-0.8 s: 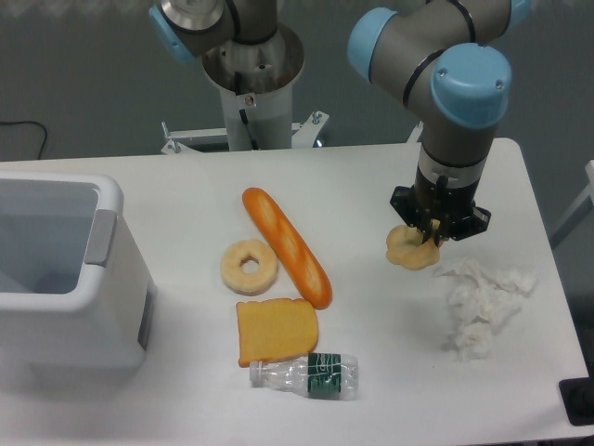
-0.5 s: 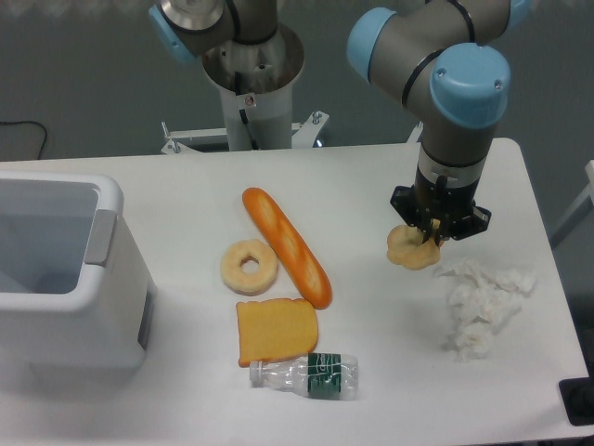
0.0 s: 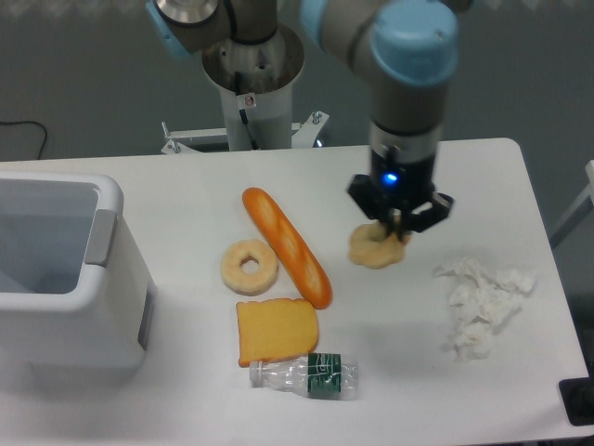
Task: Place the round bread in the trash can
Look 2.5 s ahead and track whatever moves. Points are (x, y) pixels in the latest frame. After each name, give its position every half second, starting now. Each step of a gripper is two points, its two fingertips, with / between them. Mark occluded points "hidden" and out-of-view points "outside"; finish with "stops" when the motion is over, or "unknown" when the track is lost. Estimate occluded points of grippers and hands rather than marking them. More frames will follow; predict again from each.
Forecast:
round twisted bread roll: (378, 245) (229, 250) (95, 230) (44, 220) hidden hidden
gripper: (404, 241)/(404, 241) (274, 249)/(274, 249) (94, 215)/(94, 215) (59, 212)/(47, 206) (74, 205)/(22, 177) (145, 212)/(91, 194)

